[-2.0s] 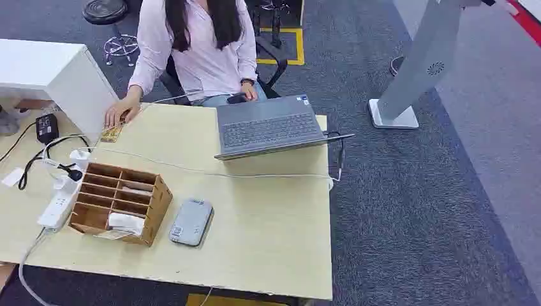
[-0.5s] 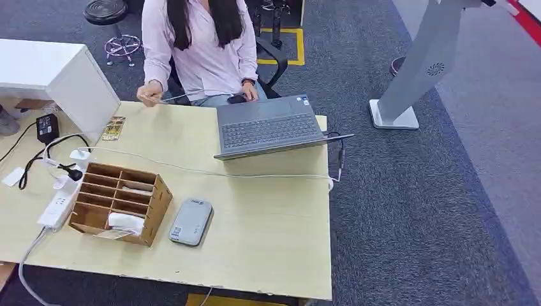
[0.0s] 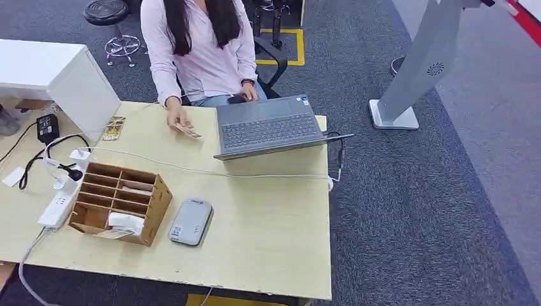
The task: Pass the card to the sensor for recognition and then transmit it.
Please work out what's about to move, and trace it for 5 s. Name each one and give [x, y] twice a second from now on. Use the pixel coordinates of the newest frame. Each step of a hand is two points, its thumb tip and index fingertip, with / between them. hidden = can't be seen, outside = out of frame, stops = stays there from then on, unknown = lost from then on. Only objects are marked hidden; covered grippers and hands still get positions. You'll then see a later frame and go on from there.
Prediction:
gold printed card: [188, 131] [178, 128] [178, 121] [156, 107] [160, 99] [163, 96] [172, 104] [185, 115] [196, 142] [194, 171] [189, 201]
gray robot hand: outside [73, 113]/[2, 105] [108, 89]/[44, 35] [149, 104]/[138, 38] [164, 112]/[161, 61] [162, 100]/[161, 85] [170, 103]/[170, 91] [184, 117]/[183, 105] [196, 144]/[198, 136] [197, 175]/[200, 168] [194, 205]/[198, 197]
human hand on the left: [188, 126]/[183, 131] [183, 126]/[177, 129] [179, 118]/[182, 123] [157, 103]/[154, 110] [162, 96]/[159, 103] [168, 93]/[167, 100] [177, 103]/[174, 112] [201, 124]/[197, 130] stops
human hand on the right: [243, 93]/[249, 100] [242, 92]/[247, 99] [240, 93]/[246, 99] [241, 93]/[247, 99] [242, 93]/[248, 99] [242, 93]/[248, 99] [249, 87]/[257, 91] [222, 1]/[227, 0] [228, 38]/[232, 32] [233, 76]/[240, 78] [236, 91]/[243, 100]

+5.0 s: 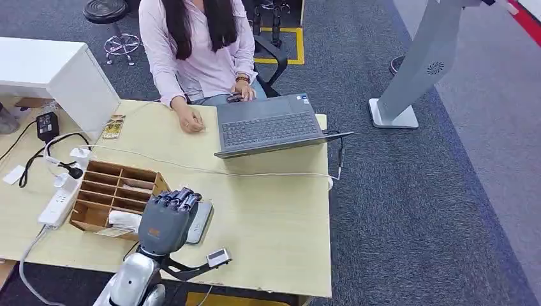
gold printed card: [189, 201] [187, 220] [185, 222] [184, 221] [185, 217] [188, 214] [176, 148] [167, 90] [174, 97] [183, 128] [189, 131]
gray robot hand: [194, 205]/[198, 197] [189, 223]/[192, 216] [186, 224]/[189, 216] [185, 222]/[188, 214] [185, 219]/[188, 210] [187, 216]/[190, 207] [173, 148]/[174, 138] [163, 90]/[162, 77] [172, 90]/[170, 61] [180, 107]/[178, 50] [180, 192]/[173, 148]
human hand on the left: [203, 126]/[198, 130] [203, 126]/[198, 130] [243, 81]/[249, 78] [251, 63]/[254, 67] [241, 56]/[244, 62] [248, 64]/[250, 68] [210, 62]/[217, 77] [178, 66]/[185, 85] [176, 94]/[175, 102] [182, 123]/[176, 128] [187, 123]/[181, 129]
human hand on the right: [236, 91]/[243, 100] [242, 90]/[250, 96] [240, 90]/[247, 97] [229, 79]/[232, 85] [224, 68]/[223, 74] [223, 80]/[223, 86] [232, 82]/[235, 88] [239, 84]/[244, 89] [238, 86]/[242, 92] [238, 86]/[240, 94] [238, 87]/[240, 96]

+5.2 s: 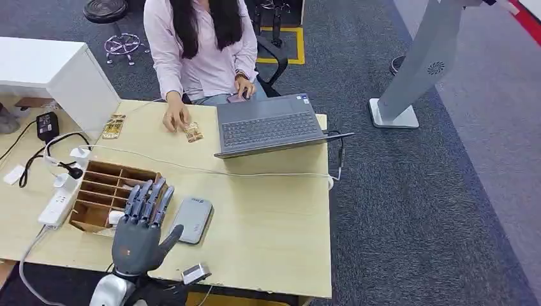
pale gold card: [112, 233] [112, 233] [112, 233] [112, 233] [112, 233] [112, 233] [115, 228] [117, 221] [118, 213] [122, 173] [121, 95]
gray robot hand: [180, 227]/[172, 188] [150, 256]/[142, 214] [130, 261]/[124, 216] [119, 249]/[111, 204] [119, 239]/[112, 194] [118, 233]/[116, 205] [116, 227]/[116, 216] [115, 222]/[114, 215] [114, 214]/[112, 207] [118, 174]/[115, 166] [115, 94]/[111, 84]
human hand on the left: [188, 123]/[183, 129] [189, 123]/[184, 130] [189, 123]/[185, 130] [189, 123]/[185, 130] [189, 123]/[184, 130] [189, 123]/[184, 130] [188, 123]/[184, 130] [188, 123]/[184, 130] [172, 120]/[174, 131] [147, 132]/[155, 146] [129, 103]/[127, 118]

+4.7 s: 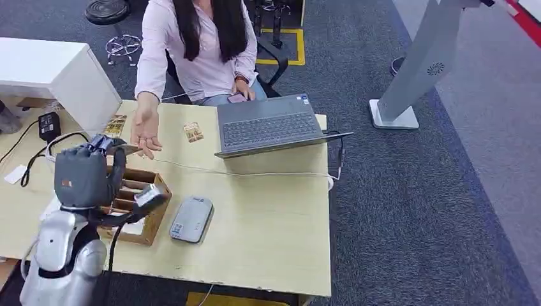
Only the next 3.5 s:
pale gold card: [124, 150] [126, 94] [139, 93] [172, 111] [191, 122] [191, 121] [190, 121] [193, 126]
gray robot hand: [120, 150]/[118, 142] [118, 98]/[111, 80] [127, 108]/[113, 70] [134, 119]/[112, 66] [77, 189]/[51, 154] outside outside outside
human hand on the left: [137, 142]/[147, 156] [131, 101]/[130, 114] [134, 95]/[137, 104] [168, 110]/[168, 115] [191, 120]/[189, 126] [192, 119]/[189, 125] [192, 118]/[189, 125] [196, 122]/[191, 128]

